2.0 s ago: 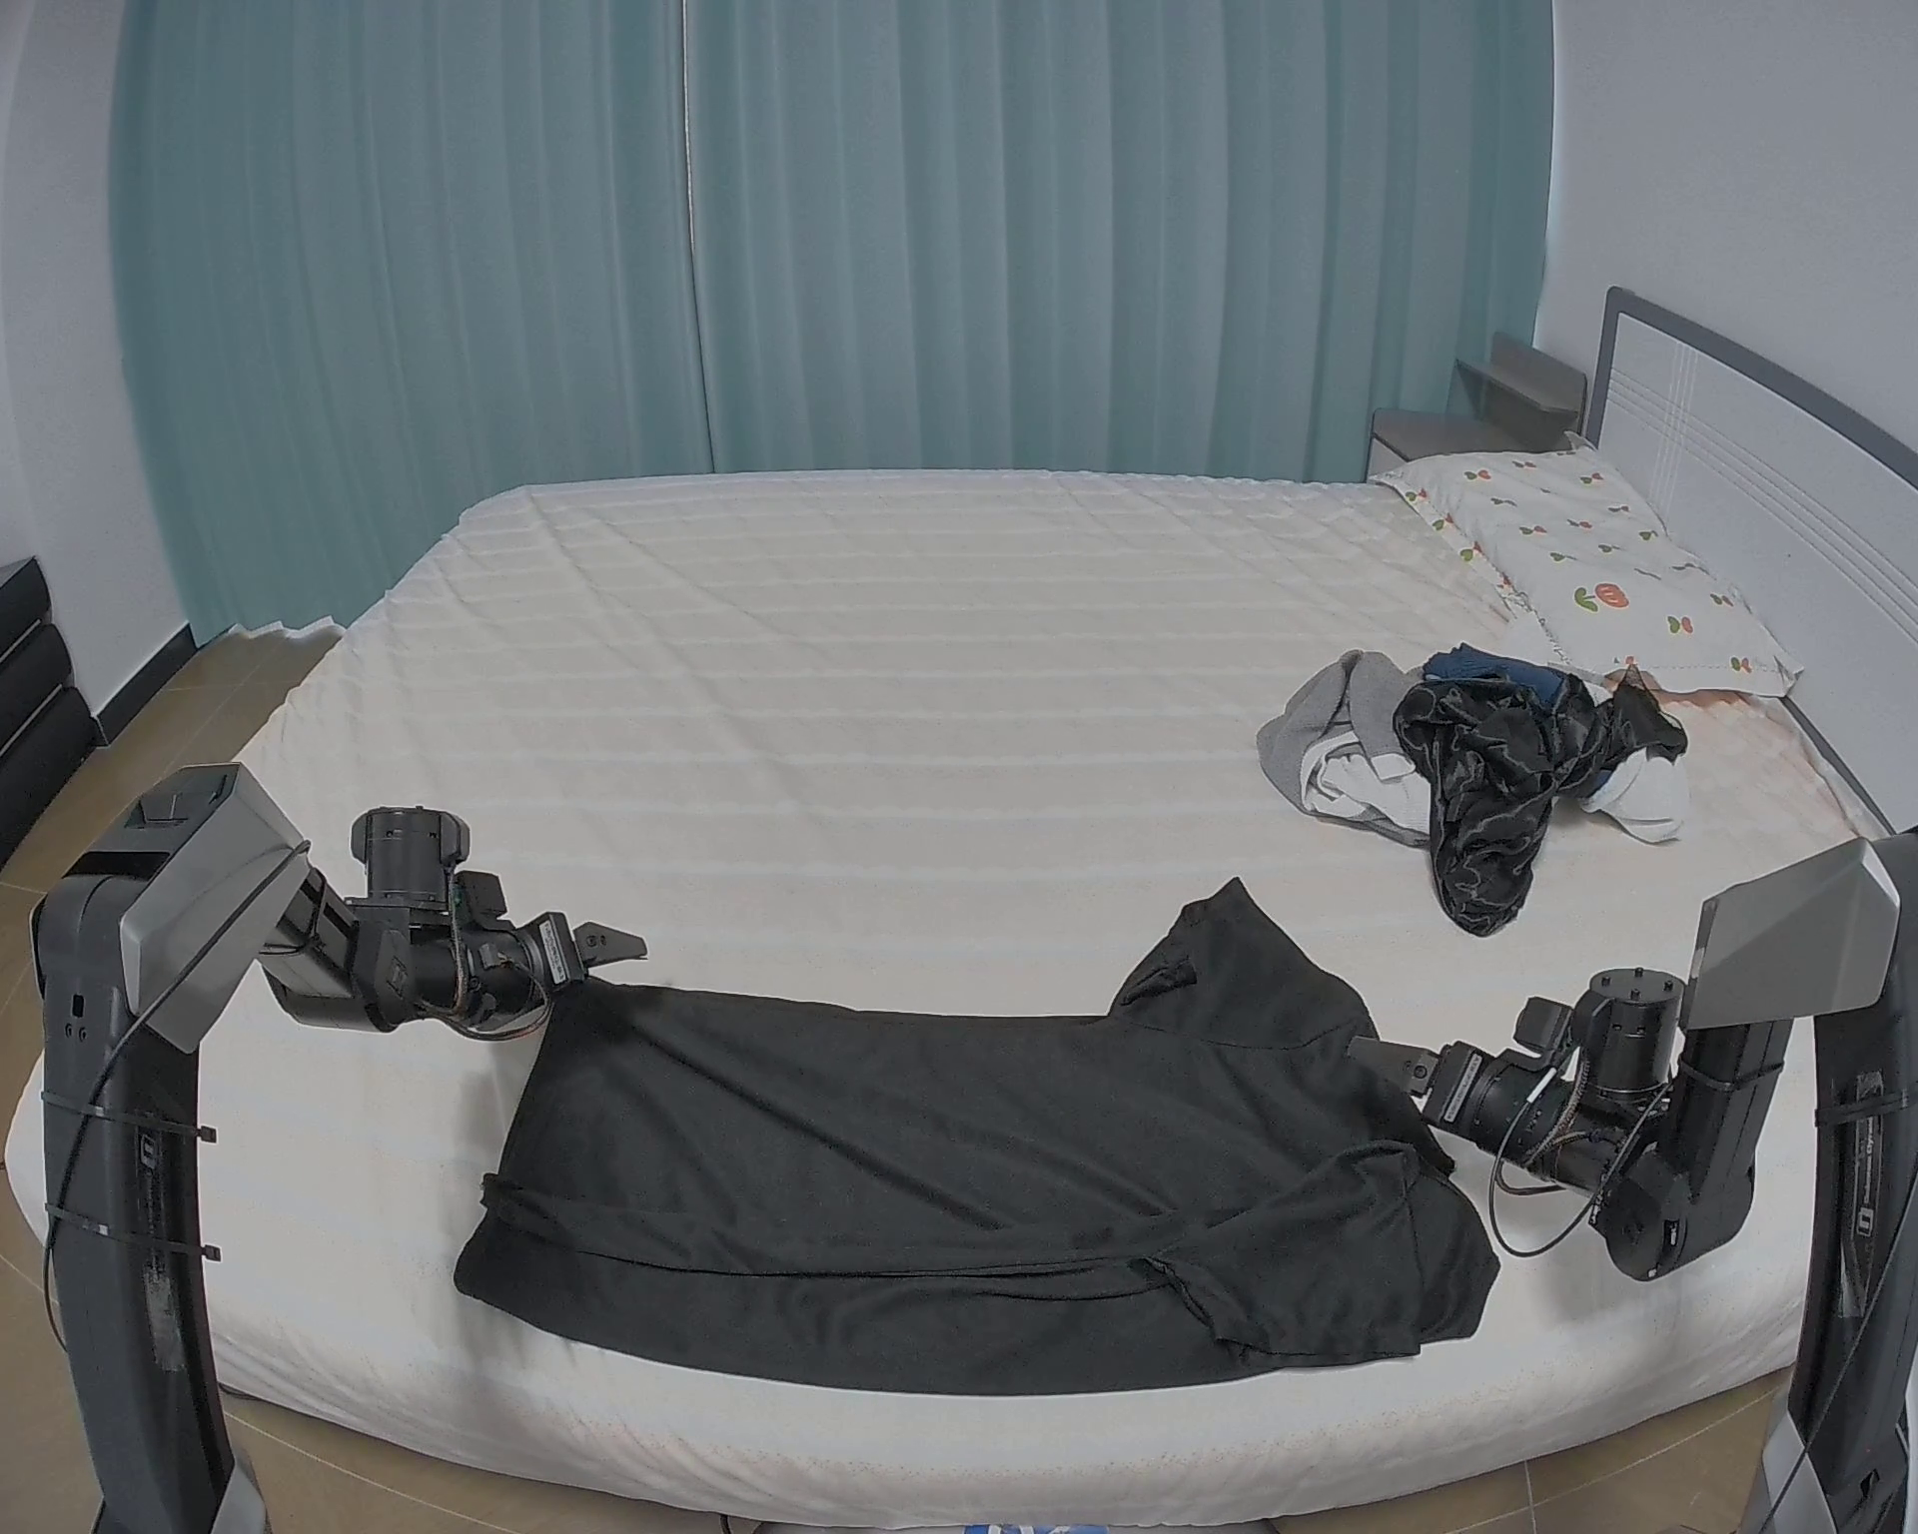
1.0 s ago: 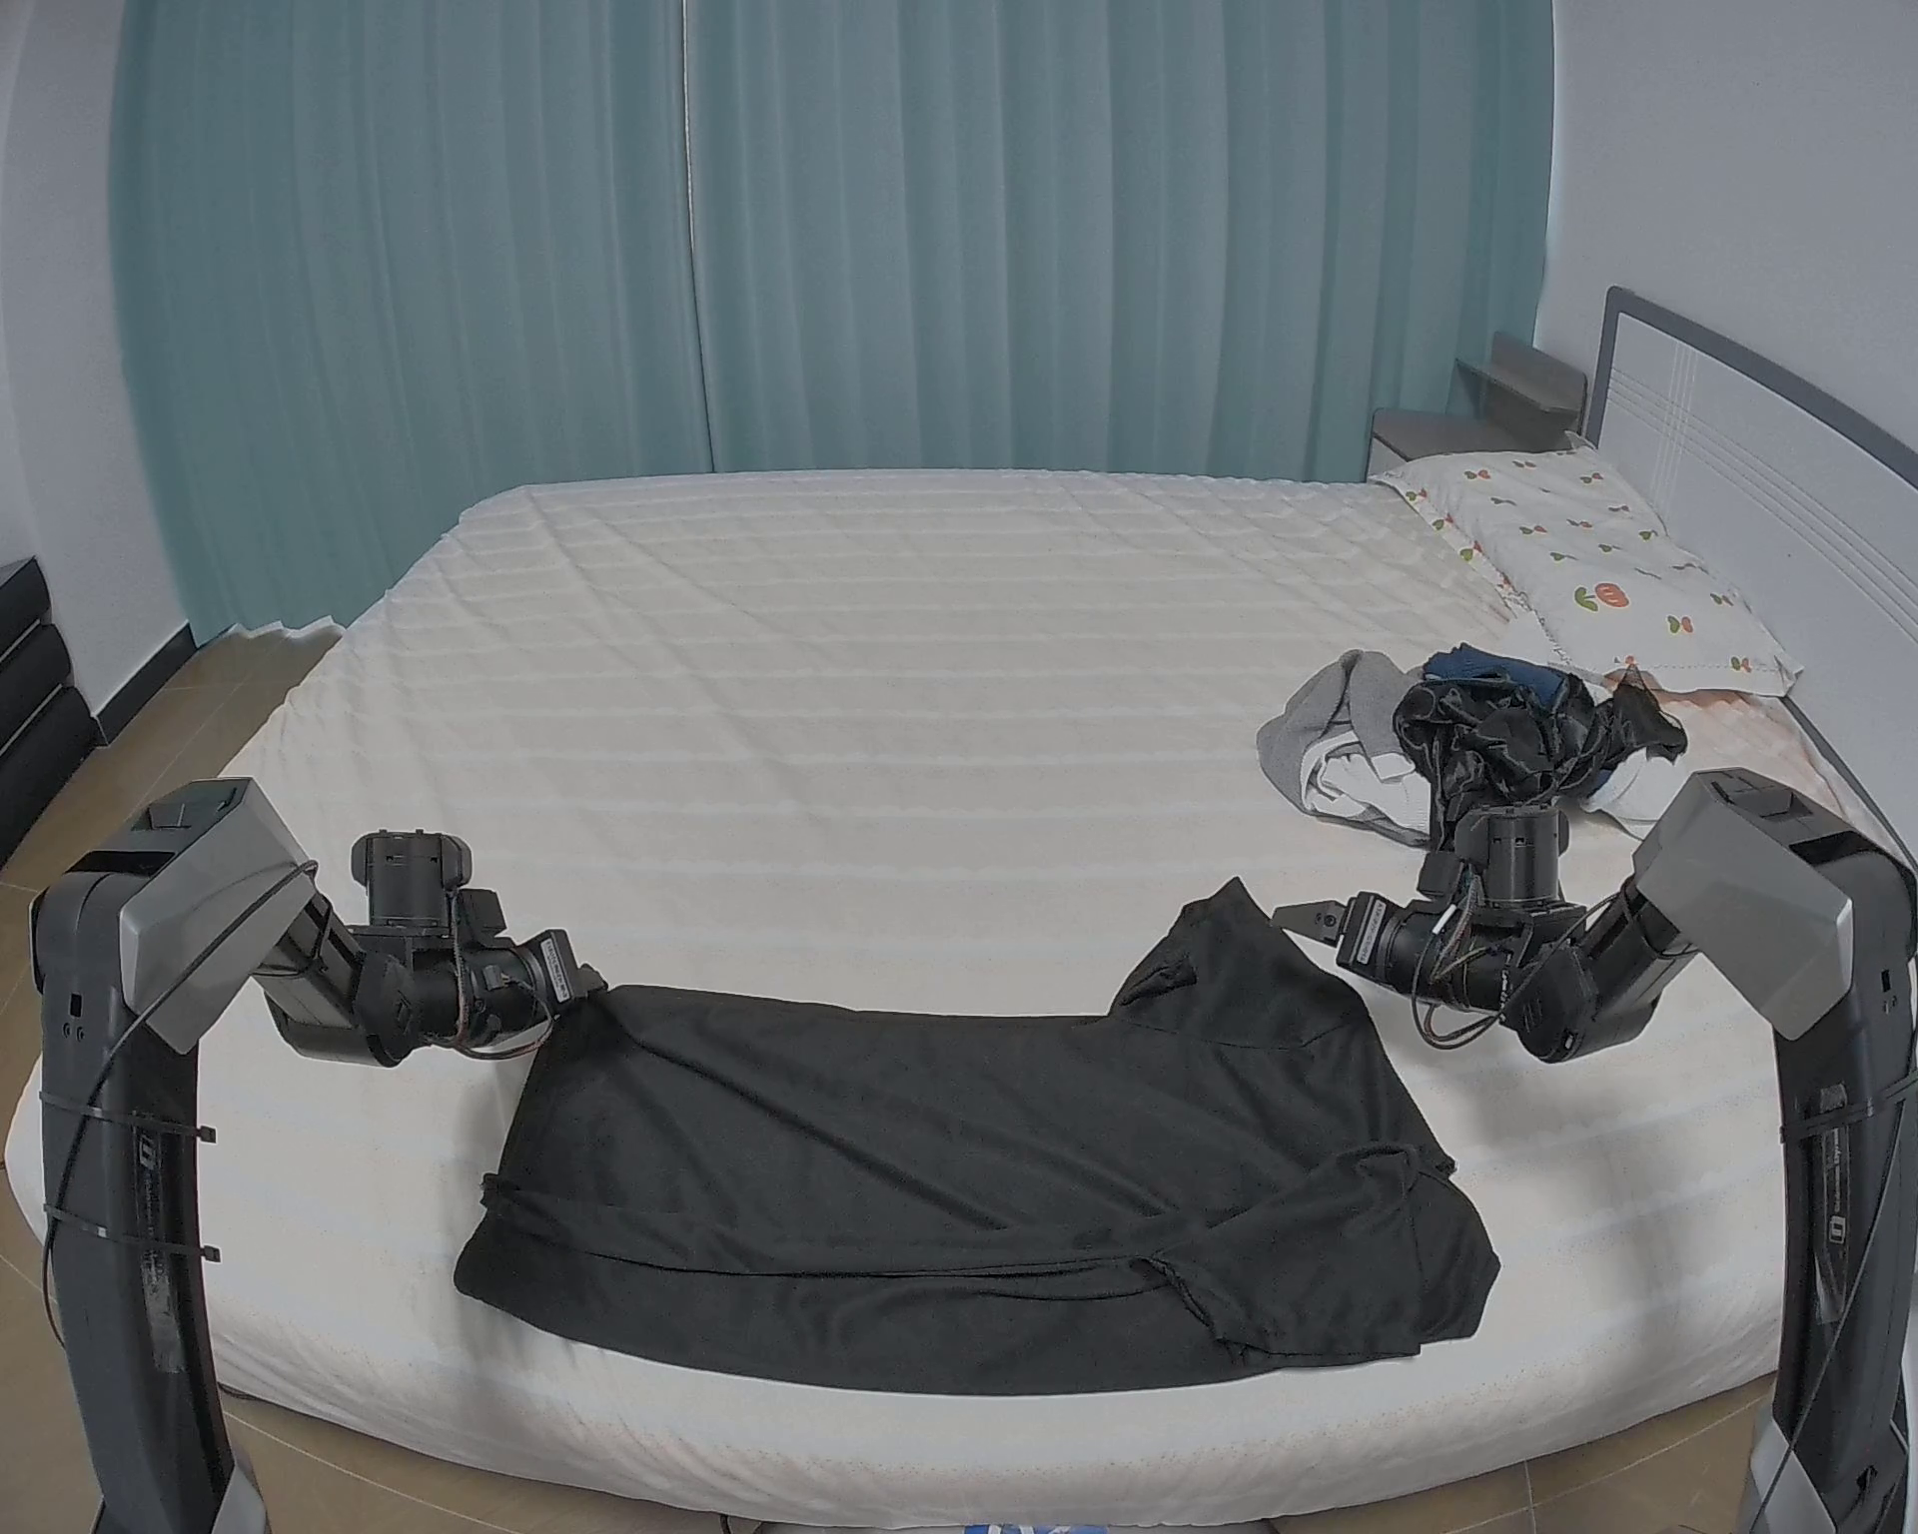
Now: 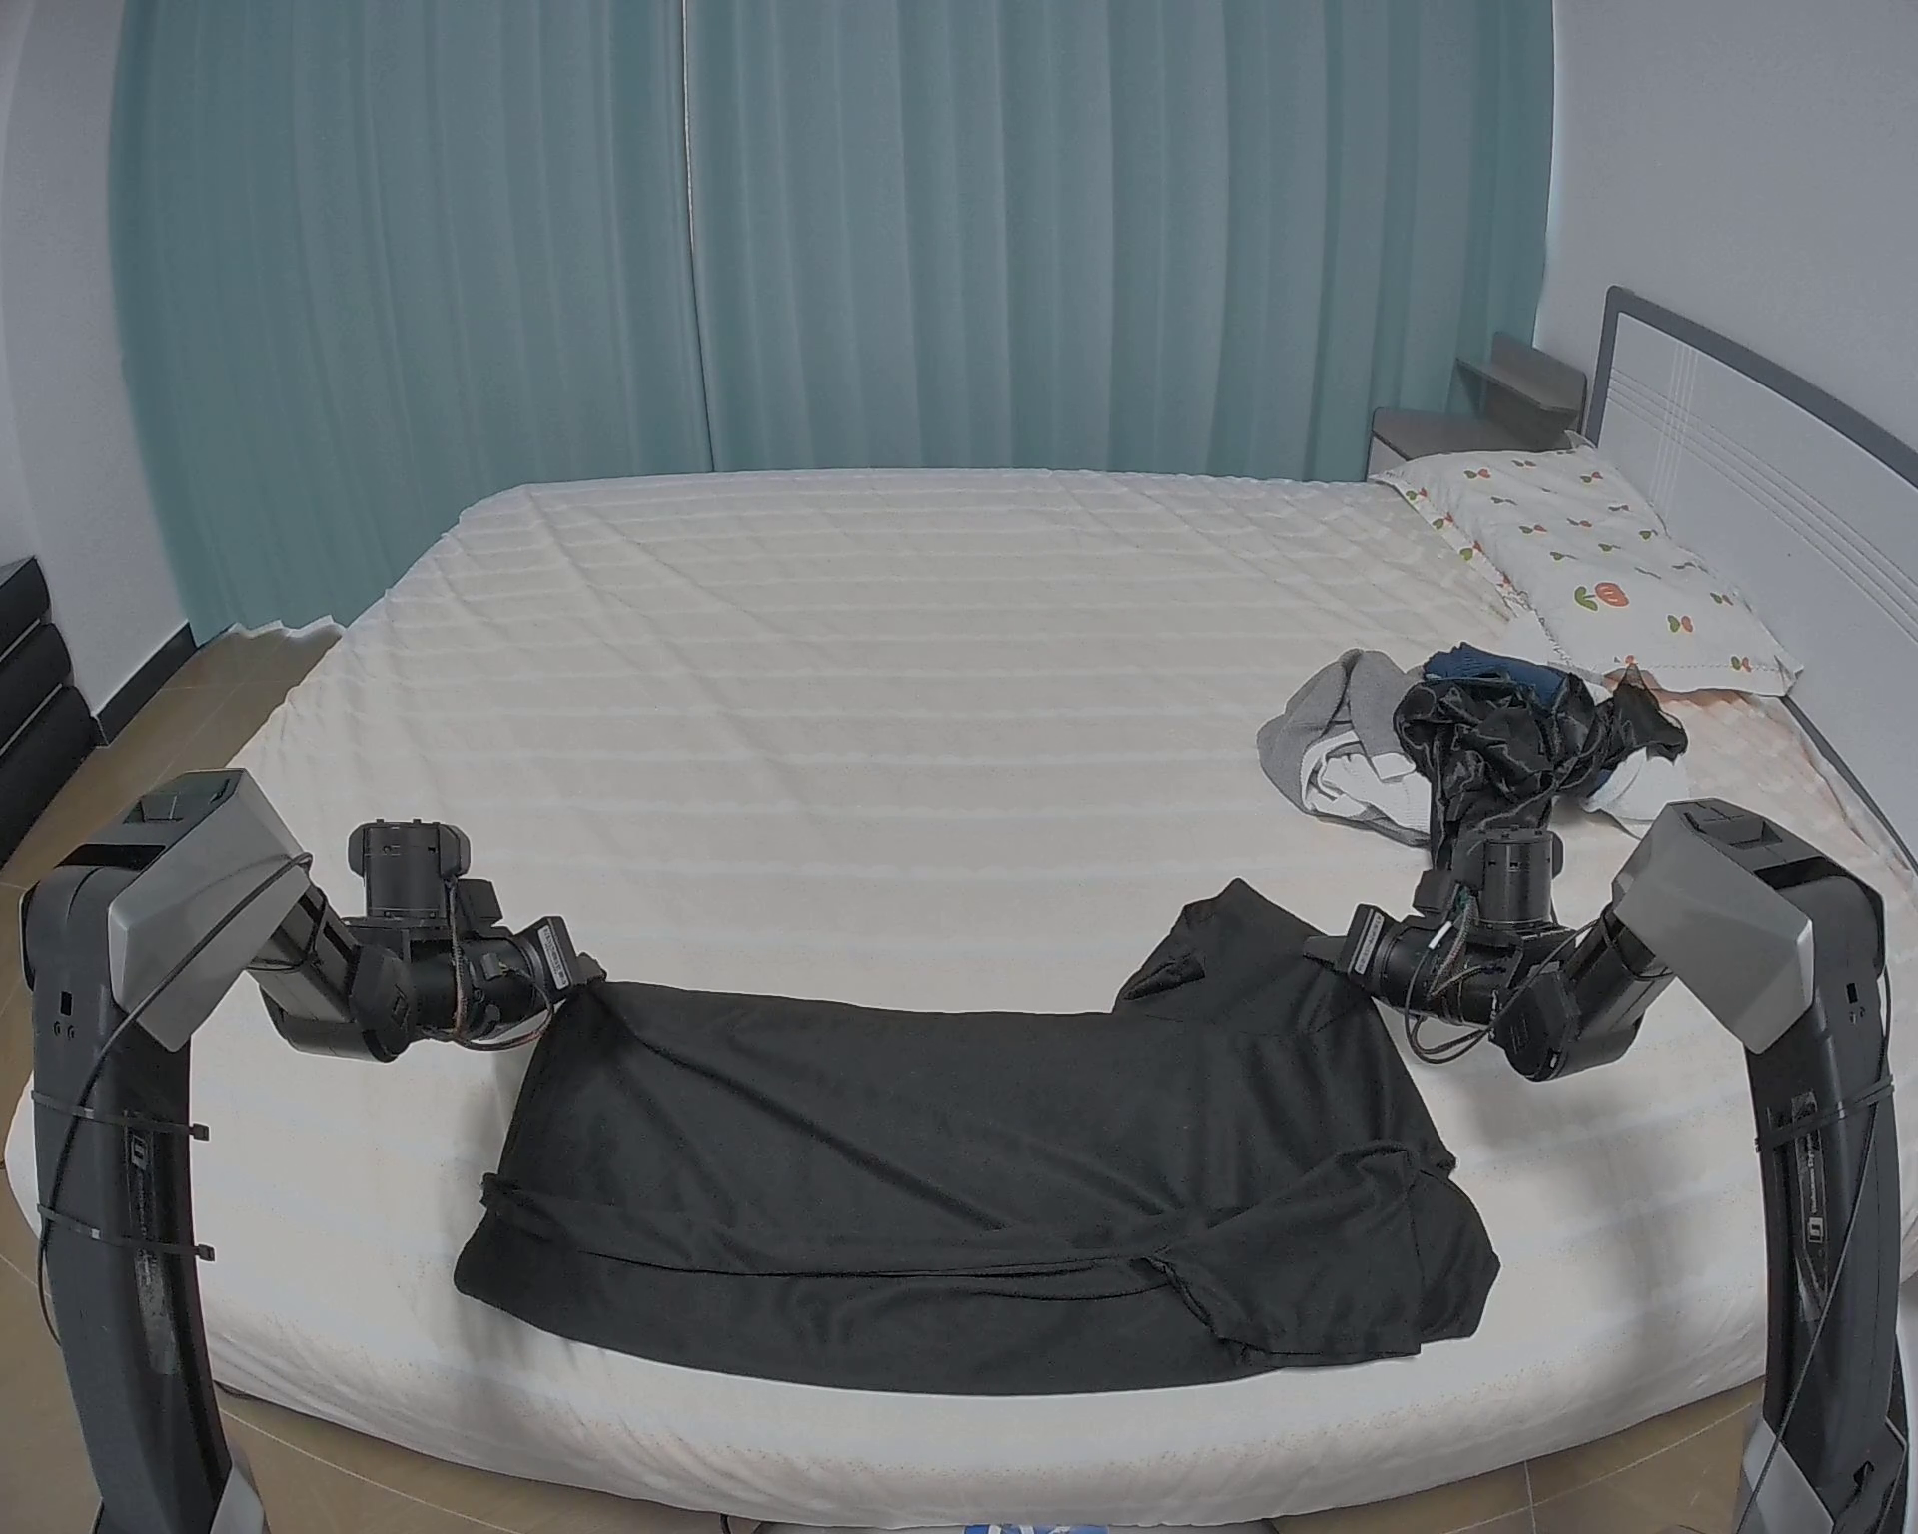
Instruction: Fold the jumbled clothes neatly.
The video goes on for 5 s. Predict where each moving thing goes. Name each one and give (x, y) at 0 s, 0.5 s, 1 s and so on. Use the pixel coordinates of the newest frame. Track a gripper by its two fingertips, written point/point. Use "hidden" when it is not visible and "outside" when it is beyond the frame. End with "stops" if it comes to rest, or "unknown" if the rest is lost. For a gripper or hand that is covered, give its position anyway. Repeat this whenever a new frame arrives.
black T-shirt: (989, 1172) (987, 1155) (986, 1148) (984, 1168) (981, 1198) (982, 1219) stops
robot's left gripper: (592, 968)/(597, 966) (562, 929)/(566, 925) (548, 944)/(553, 941) (541, 960)/(545, 957) (516, 1062)/(521, 1061) (517, 1144)/(522, 1144) (459, 1158)/(550, 1149) (474, 1094)/(543, 1020) (523, 1093)/(597, 1036) (541, 1073)/(546, 1069) (541, 1073)/(545, 1069)
robot's right gripper: (1315, 935)/(1319, 937) (1344, 885)/(1348, 888) (1346, 895)/(1350, 898) (1364, 933)/(1367, 936) (1375, 1028)/(1379, 1030) (1373, 1117)/(1377, 1118) (1354, 1082)/(1425, 1119) (1345, 1011)/(1410, 1075) (1320, 1030)/(1387, 1093) (1340, 1020)/(1410, 1084) (1358, 1033)/(1431, 1096)

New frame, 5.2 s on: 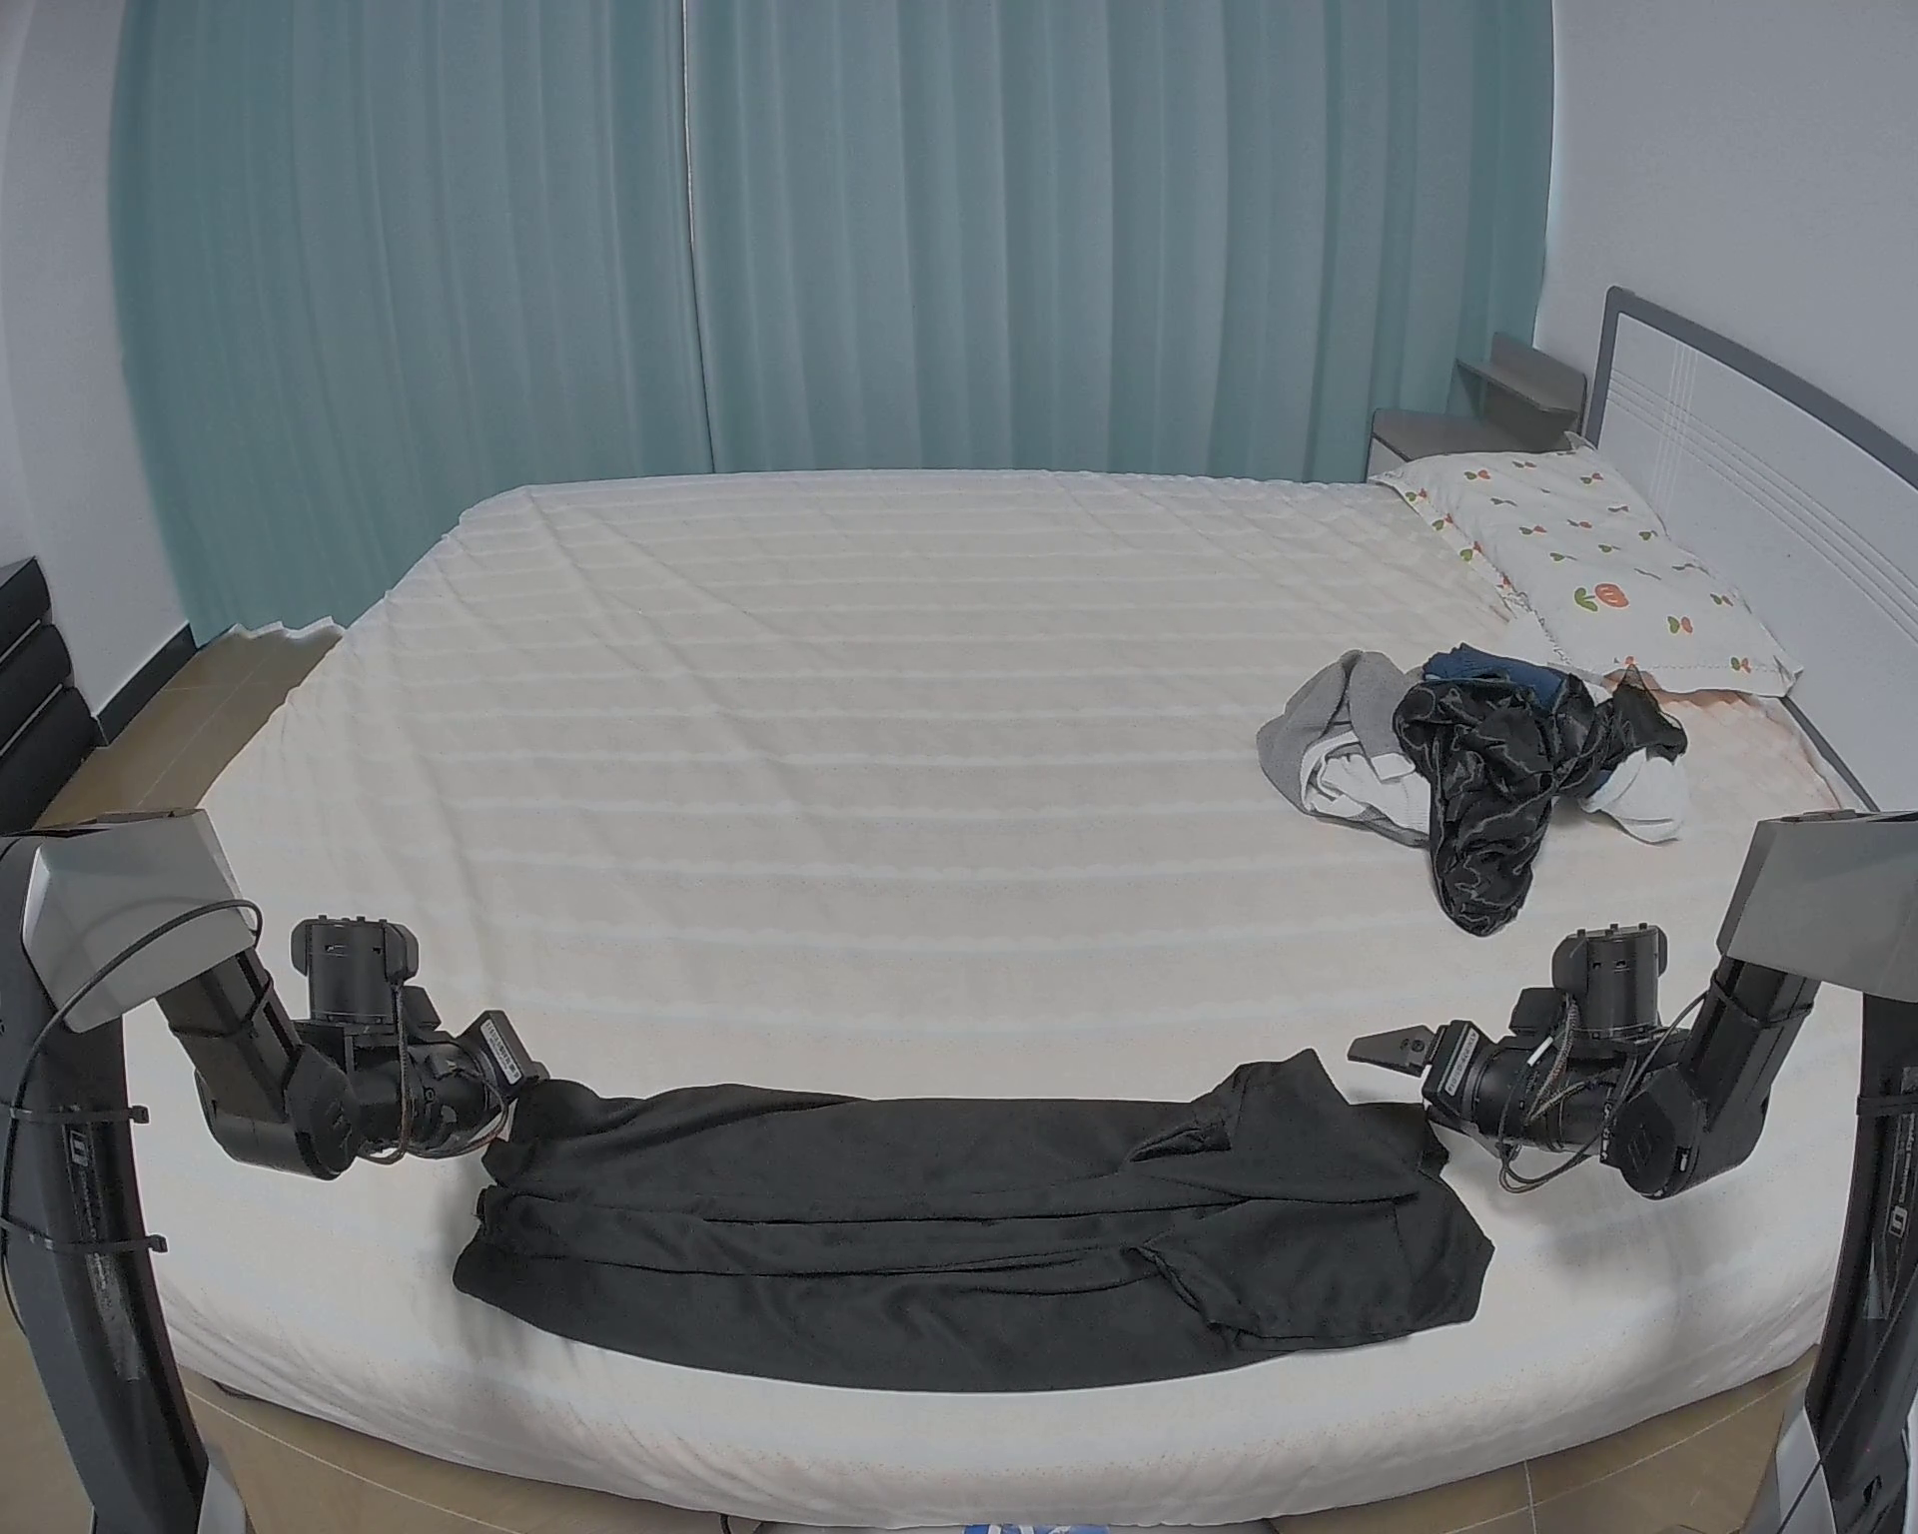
black T-shirt: (983, 1231) (983, 1231) (985, 1216) (988, 1201) (989, 1189) (992, 1195) (992, 1186) (992, 1153) (992, 1127) stops
robot's left gripper: (542, 1076)/(546, 1071) (543, 1076)/(547, 1073) (540, 1068)/(545, 1063) (527, 1026)/(531, 1022) (531, 1014)/(535, 1009) (509, 1060)/(572, 984) (490, 1076)/(552, 988) (498, 1103)/(565, 1014) (489, 1222)/(566, 1136) (499, 1206)/(576, 1130) (535, 1181)/(541, 1175)
robot's right gripper: (1358, 1040)/(1432, 1100) (1355, 1062)/(1427, 1115) (1399, 1066)/(1404, 1070) (1421, 996)/(1425, 1000) (1420, 979)/(1423, 983) (1388, 966)/(1447, 1030) (1416, 975)/(1477, 1047) (1420, 1021)/(1485, 1094) (1408, 1057)/(1469, 1142) (1393, 1072)/(1454, 1161) (1402, 1093)/(1434, 1135)

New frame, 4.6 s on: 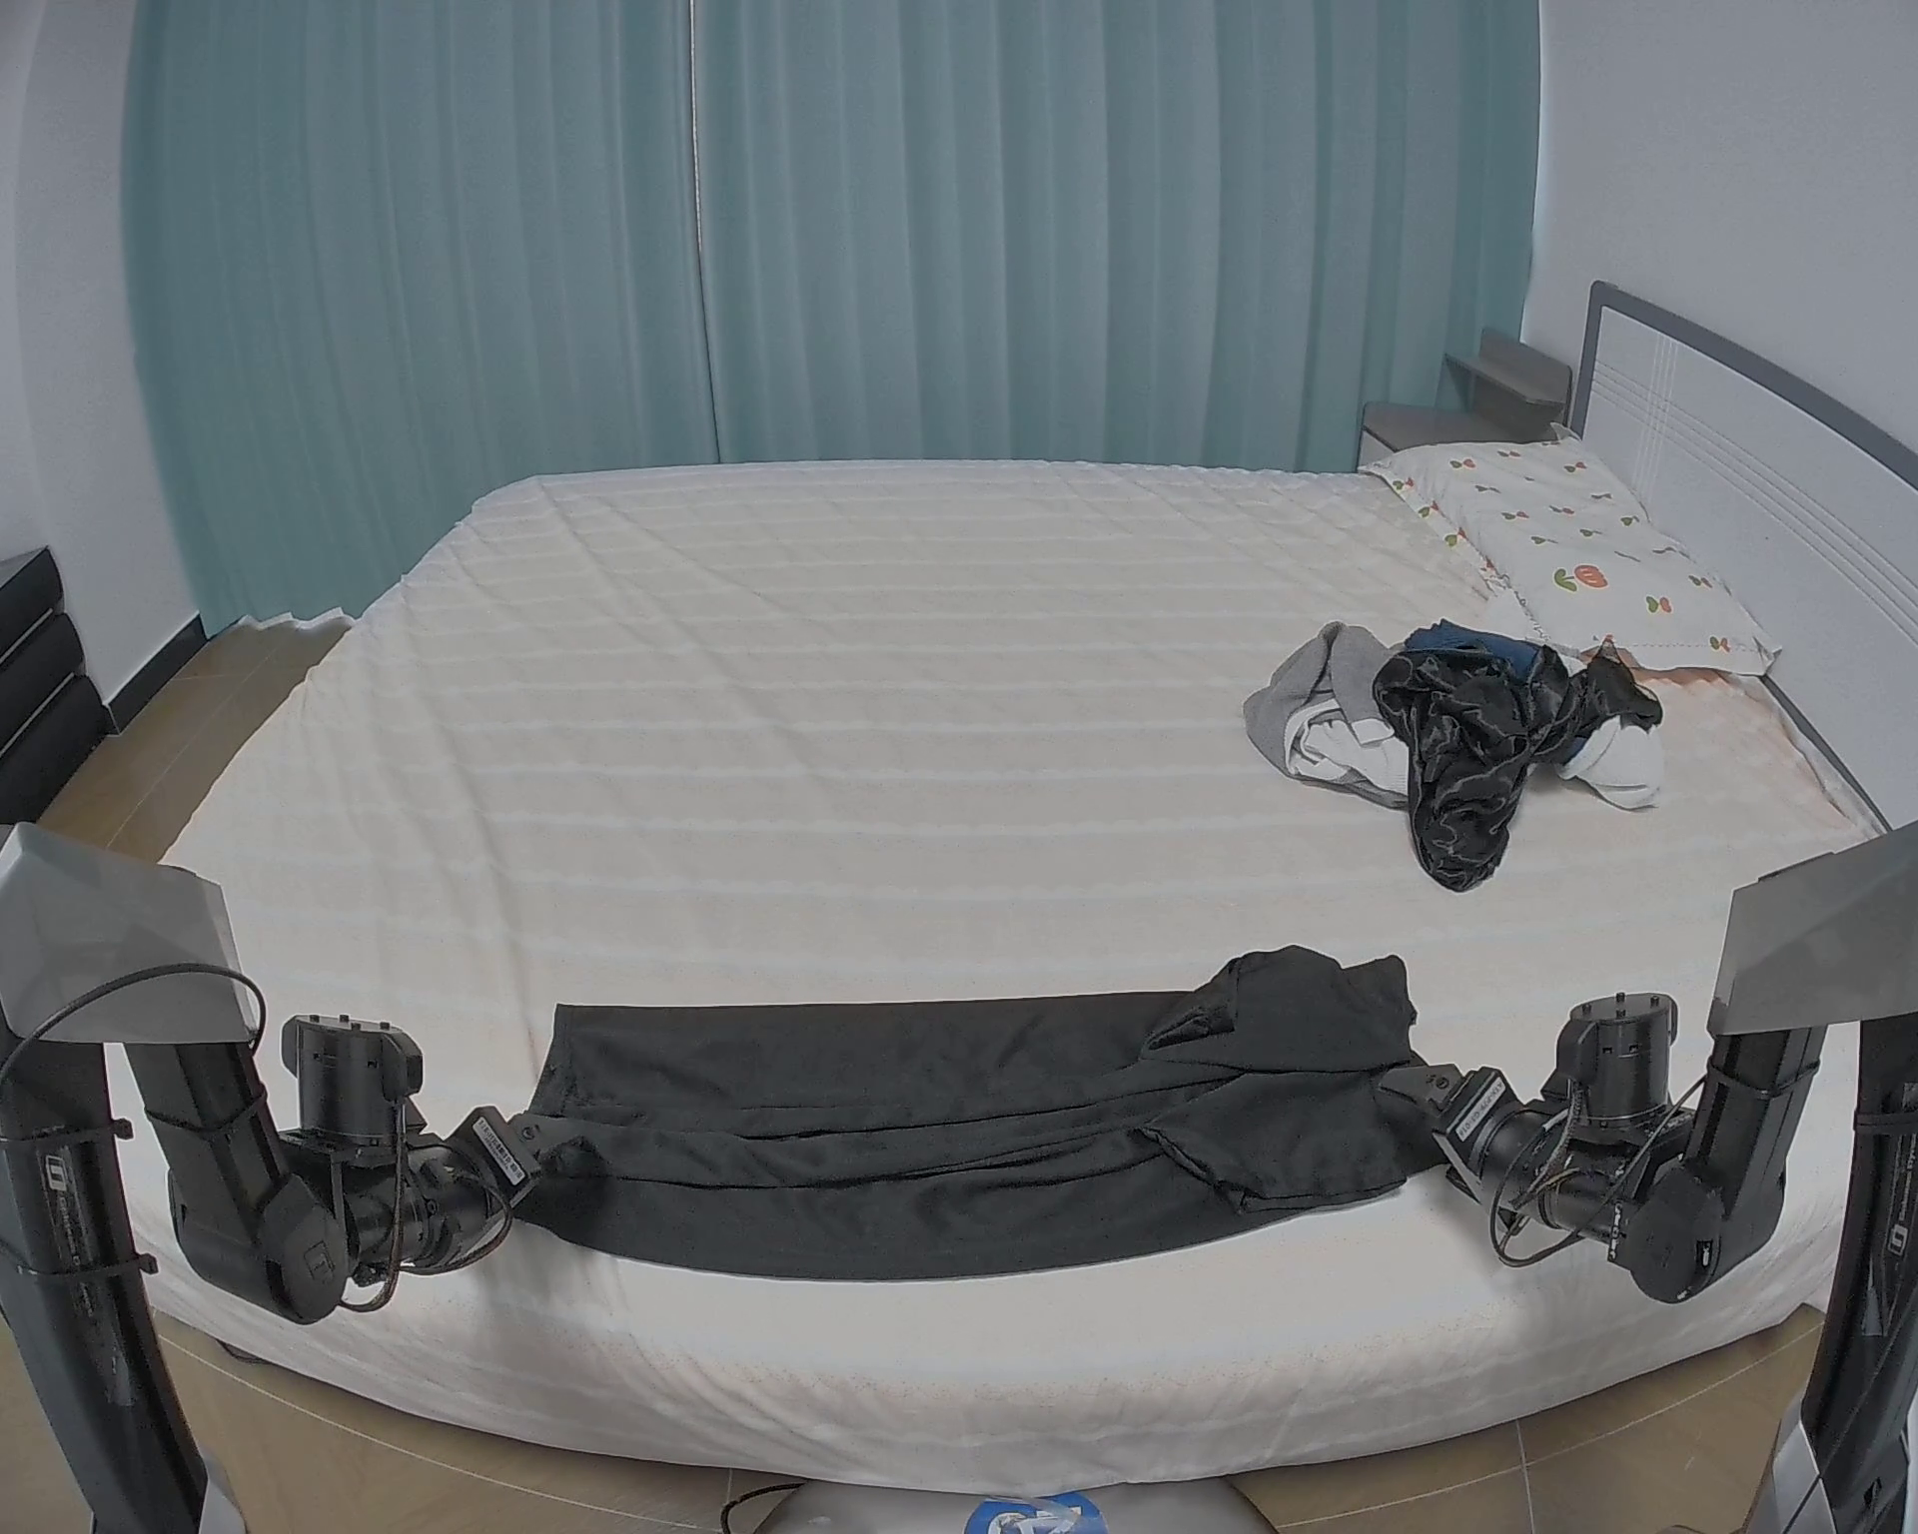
robot's left gripper: (510, 1198)/(568, 1141) (535, 1181)/(540, 1175) (518, 1178)/(523, 1173) (510, 1212)/(516, 1208) (508, 1241)/(519, 1233) (472, 1235)/(548, 1149) (475, 1205)/(528, 1099) stops
robot's right gripper: (1391, 1071)/(1453, 1160) (1414, 1108)/(1426, 1124) (1441, 1154)/(1445, 1159) (1467, 1203)/(1471, 1208) (1450, 1139)/(1518, 1205) (1399, 995)/(1475, 1077) (1214, 970)/(1312, 1033) (1170, 1018)/(1274, 1065) (1156, 1015)/(1260, 1058) (1133, 920)/(1222, 994) (1141, 918)/(1229, 994)

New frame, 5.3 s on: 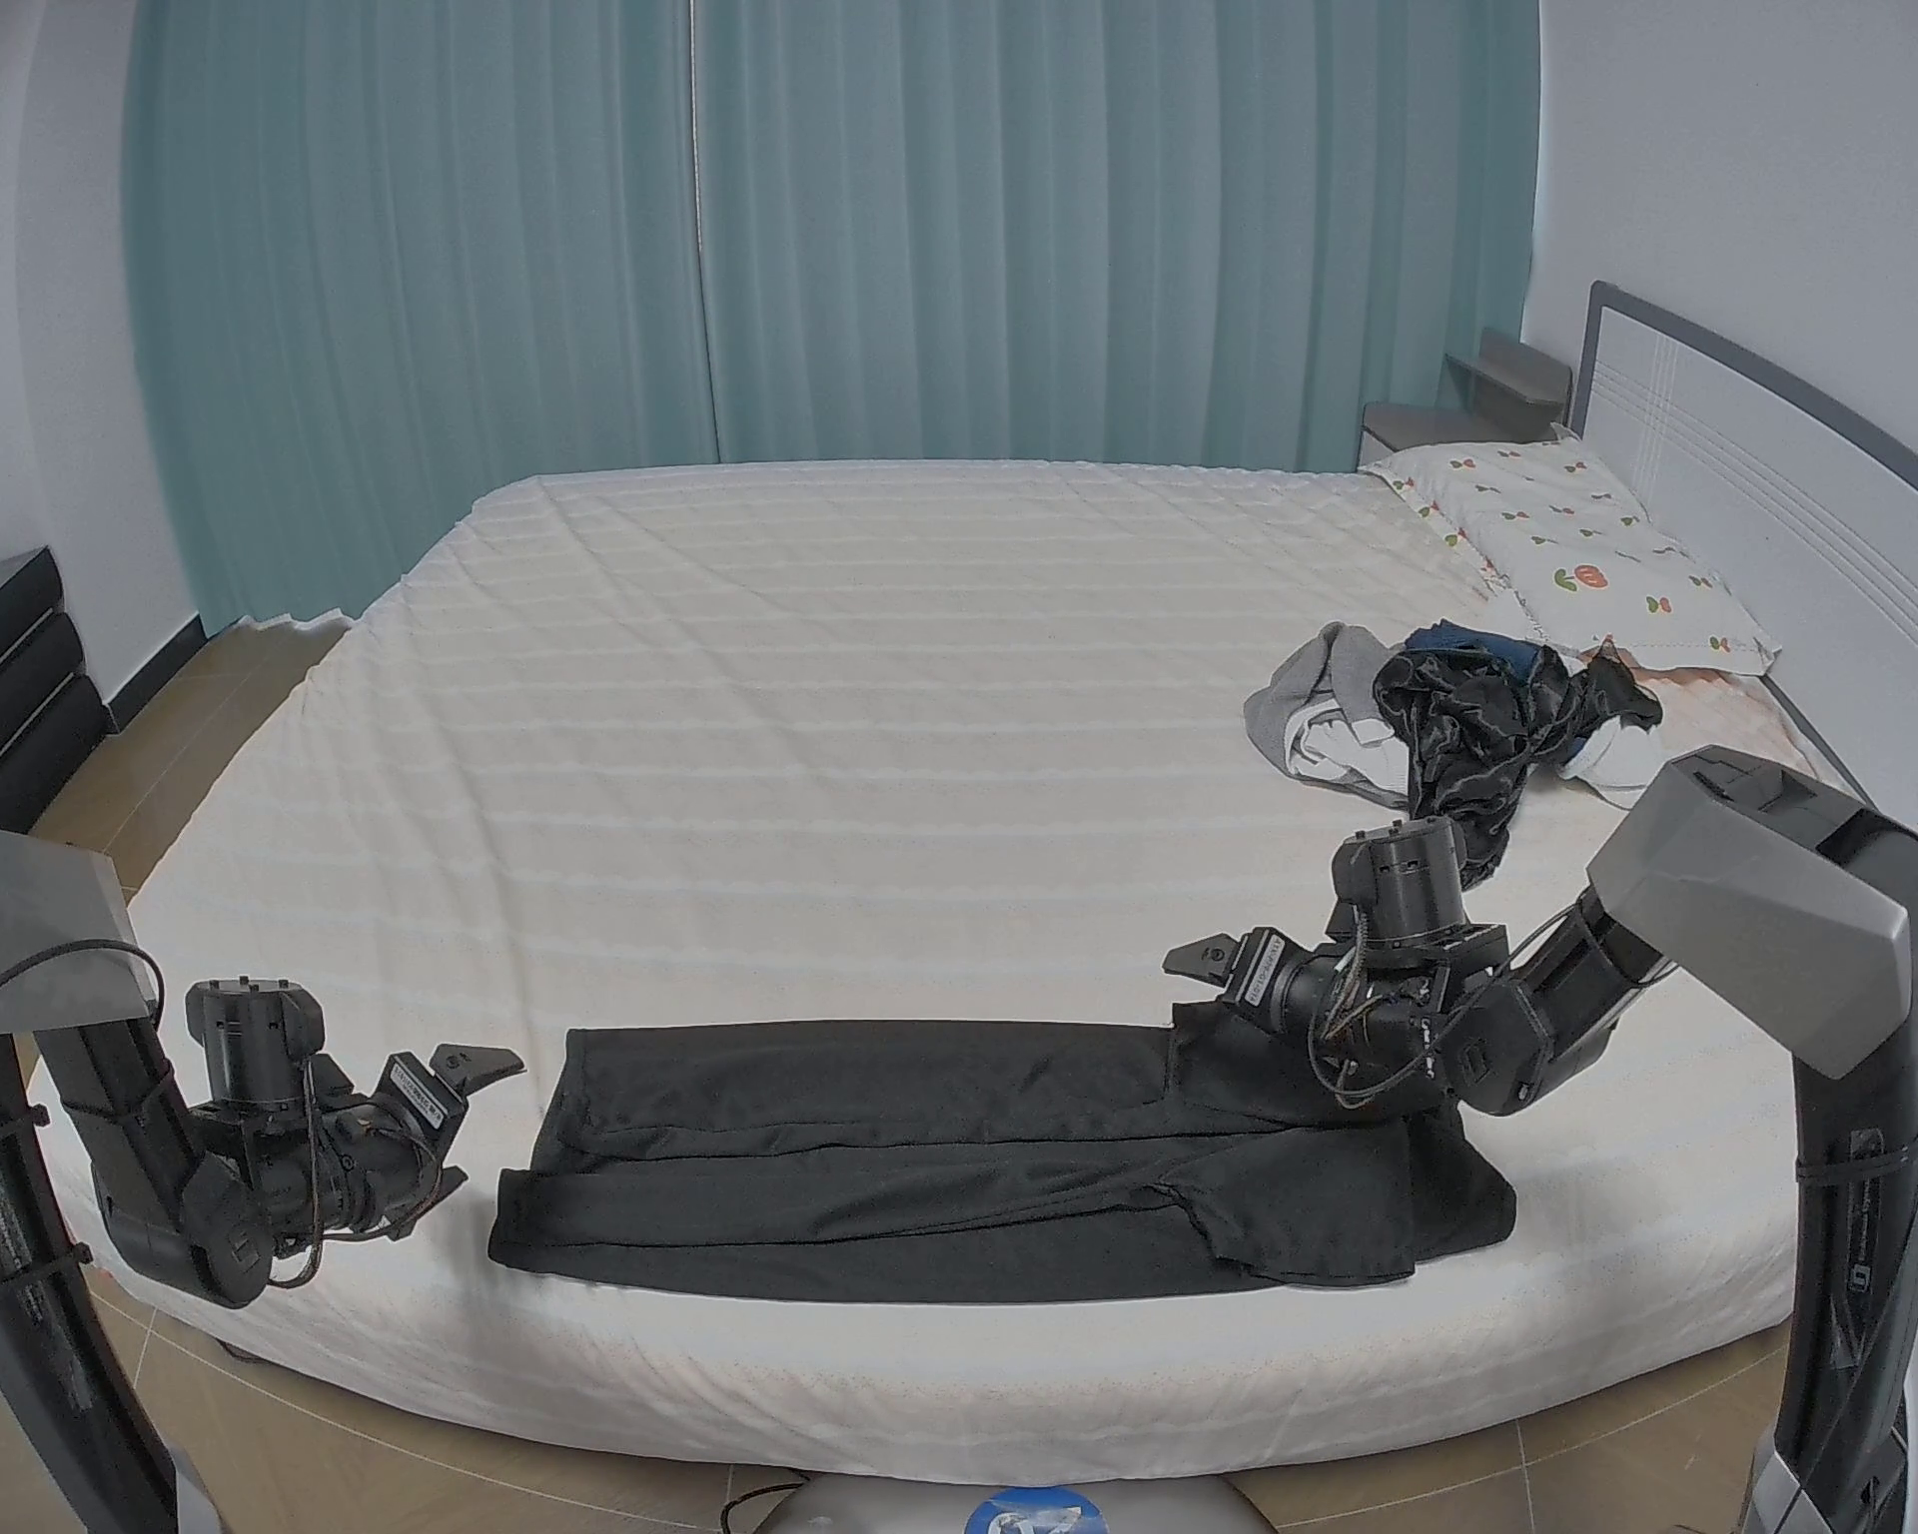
black T-shirt: (1004, 1160) (1004, 1160) (1004, 1160) (1004, 1160) (1004, 1160) (1003, 1156) (1000, 1148) (998, 1122) stops
robot's left gripper: (467, 1159)/(522, 1052) (527, 1096)/(601, 1001) (561, 1137)/(663, 1066) (577, 1106)/(607, 1088) (571, 1058)/(578, 1053) (565, 1038)/(572, 1033) (555, 1021)/(561, 1016) (534, 958)/(541, 953) (542, 959)/(548, 953) (502, 1018)/(604, 948) (571, 1008)/(600, 992)
robot's right gripper: (1185, 945)/(1283, 1008) (1253, 986)/(1347, 1062) (1297, 1007)/(1389, 1086) (1317, 1021)/(1411, 1099) (1351, 1021)/(1445, 1097) (1363, 1041)/(1442, 1101) (1417, 1055)/(1422, 1059) (1411, 933)/(1416, 937) (1404, 939)/(1409, 943) (1406, 962)/(1410, 966) (1406, 969)/(1410, 973)

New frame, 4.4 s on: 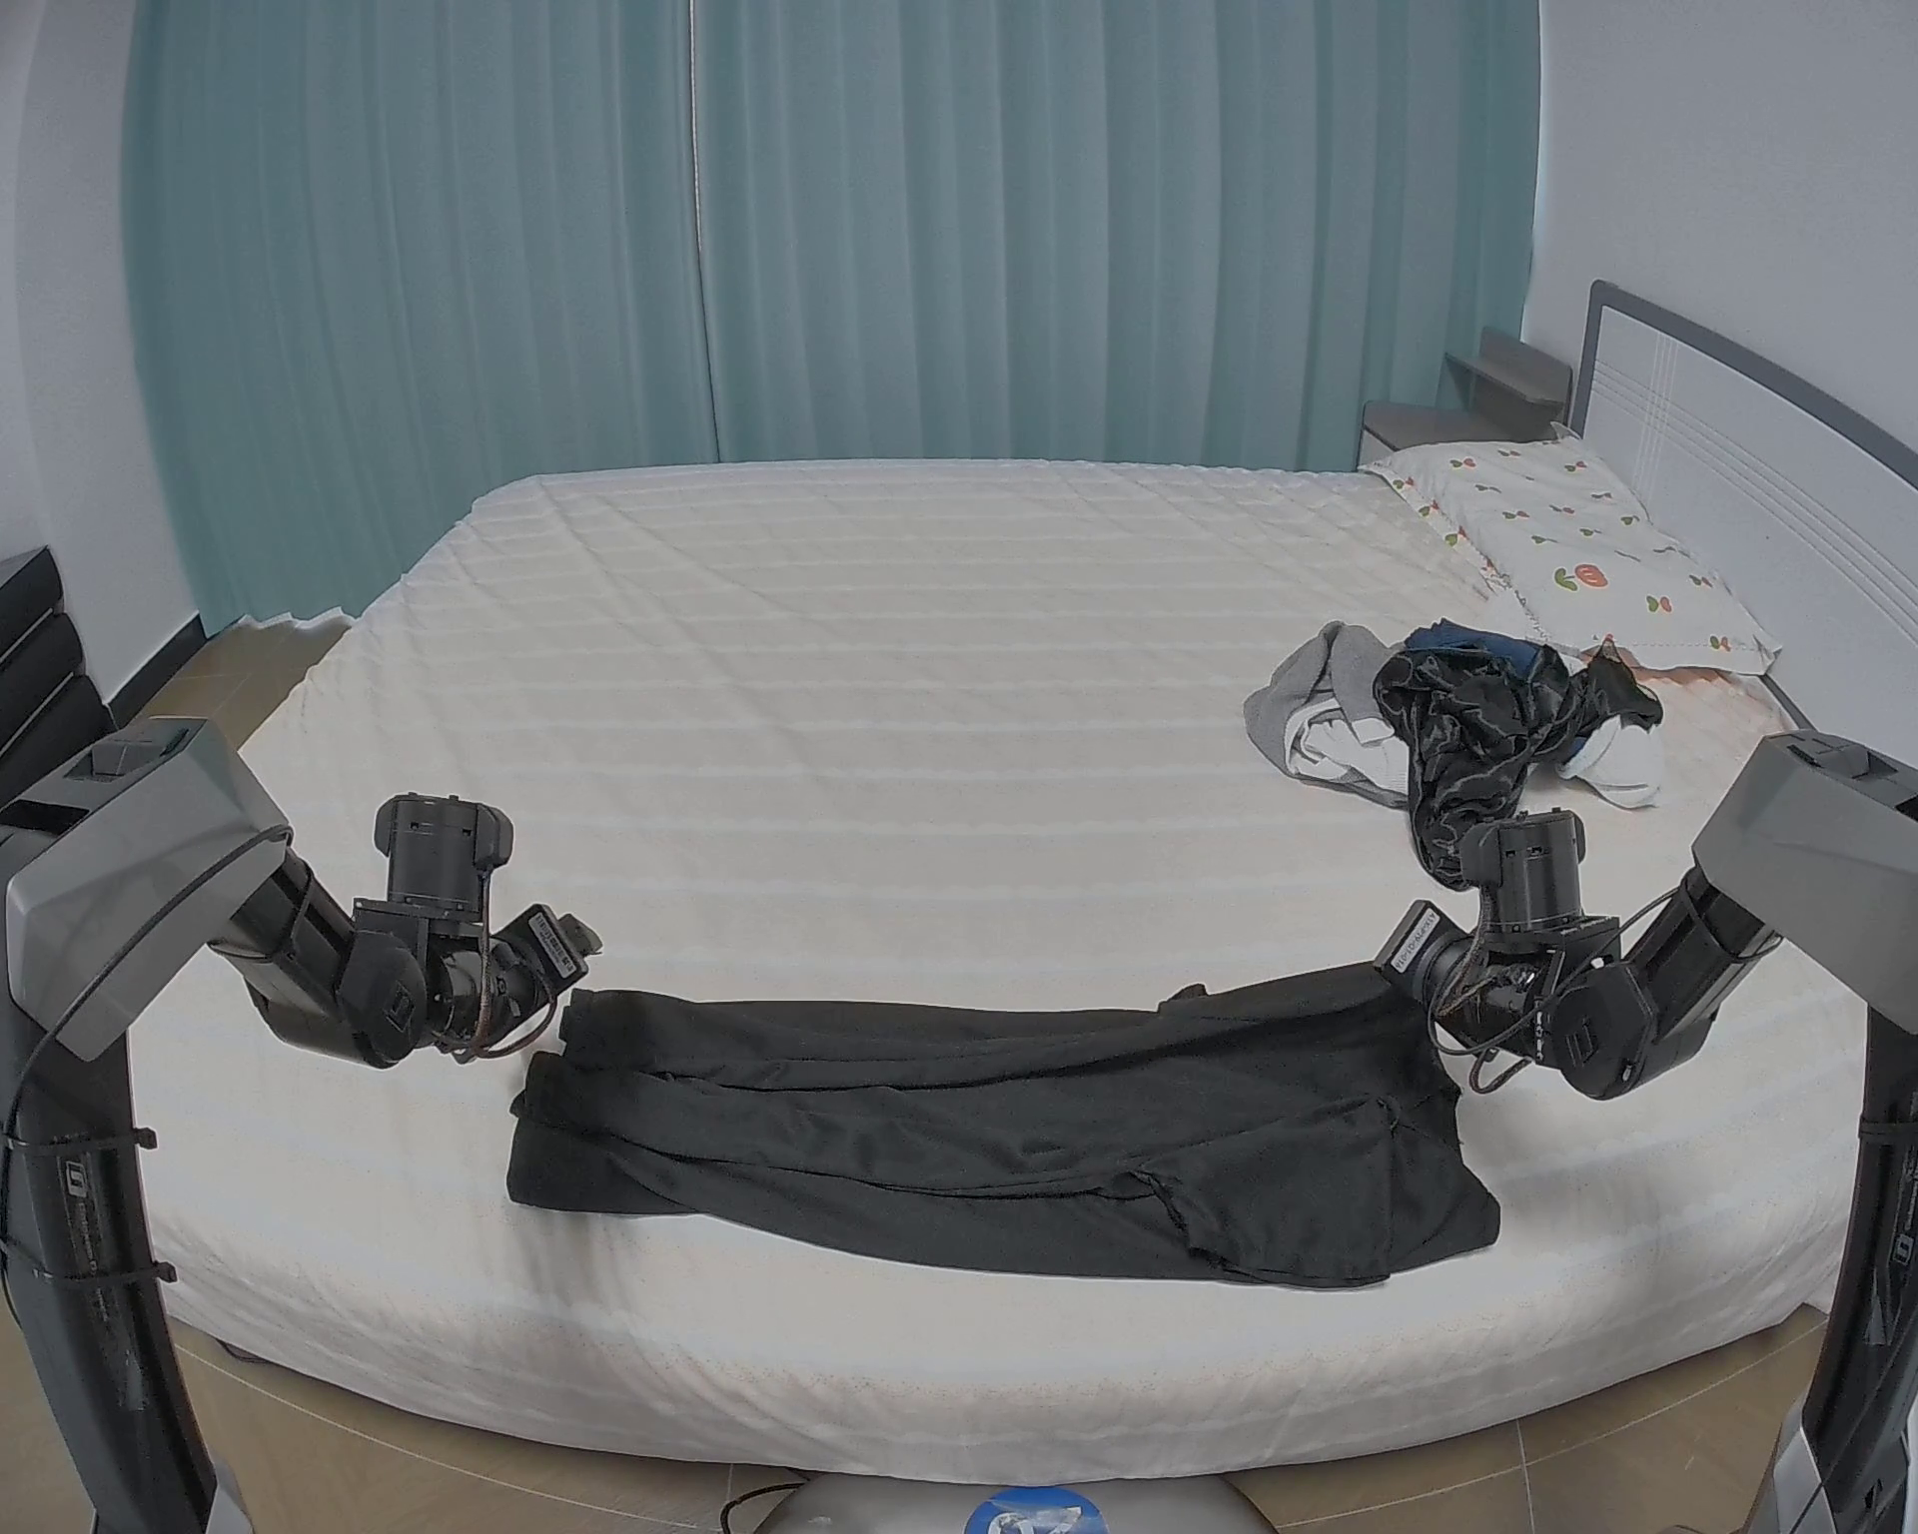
robot's left gripper: (504, 1017)/(601, 946) (549, 1016)/(619, 972) (555, 986)/(561, 982) (545, 909)/(550, 905) (549, 930)/(554, 926) (533, 1006)/(539, 1003) (494, 1080)/(572, 1043) (492, 991)/(584, 916) (542, 1018)/(631, 953) (585, 1017)/(604, 1003) (587, 1010)/(594, 1003)
robot's right gripper: (1404, 957)/(1409, 962) (1406, 969)/(1411, 973) (1405, 968)/(1410, 972) (1401, 922)/(1406, 927) (1392, 932)/(1396, 937) (1410, 1025)/(1415, 1029) (1371, 1058)/(1453, 1115) (1379, 986)/(1461, 1061) (1375, 989)/(1447, 1066) (1385, 987)/(1455, 1064) (1391, 991)/(1459, 1066)

